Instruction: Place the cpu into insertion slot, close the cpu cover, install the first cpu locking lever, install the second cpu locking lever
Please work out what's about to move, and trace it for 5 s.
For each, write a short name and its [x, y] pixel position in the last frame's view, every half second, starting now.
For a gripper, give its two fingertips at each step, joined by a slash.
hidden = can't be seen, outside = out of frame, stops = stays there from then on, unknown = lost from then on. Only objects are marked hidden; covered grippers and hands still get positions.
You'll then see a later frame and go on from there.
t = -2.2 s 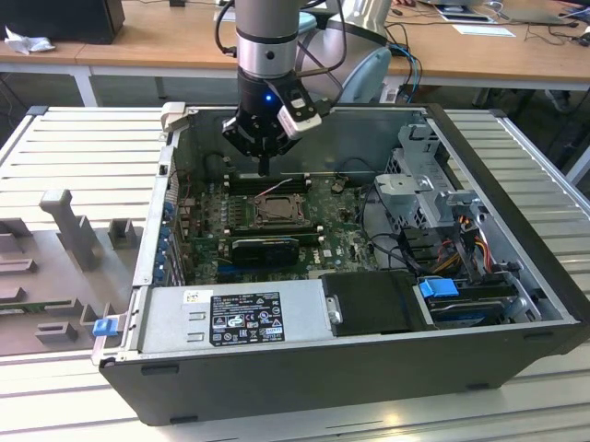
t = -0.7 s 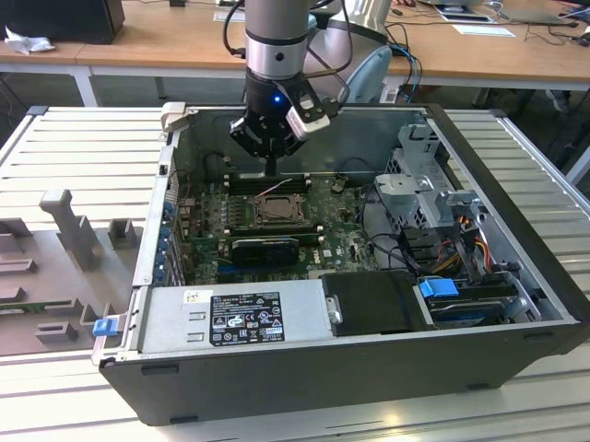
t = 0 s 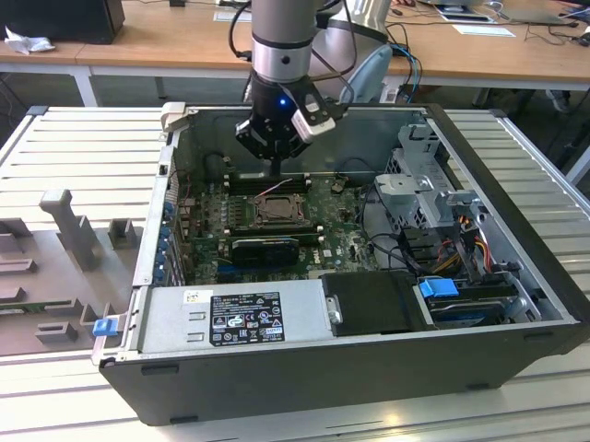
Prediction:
gripper: [275, 176]/[275, 176] [278, 180]/[277, 180] [277, 181]/[277, 181] [281, 185]/[281, 185] [285, 188]/[285, 189] [286, 191]/[285, 191] [286, 191]/[286, 191] [286, 192]/[286, 192] [286, 194]/[286, 194] [286, 193]/[286, 193] [287, 184]/[287, 185]

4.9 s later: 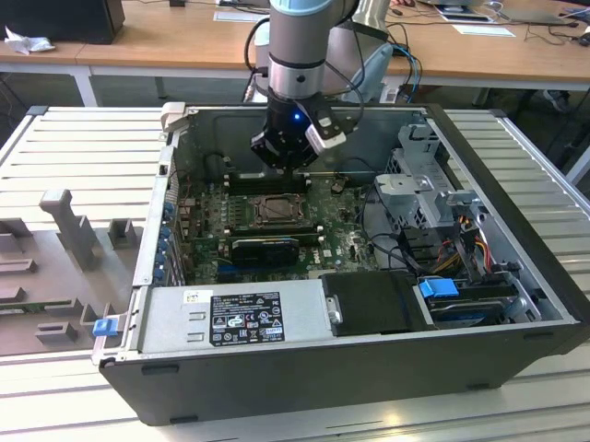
gripper: [287, 185]/[287, 185] [287, 187]/[287, 187] [288, 188]/[287, 188] [288, 187]/[288, 187] [289, 190]/[289, 190] [290, 197]/[290, 197] [291, 199]/[291, 199] [290, 213]/[289, 213] [280, 213]/[280, 213] [266, 222]/[266, 222] [263, 225]/[262, 225]

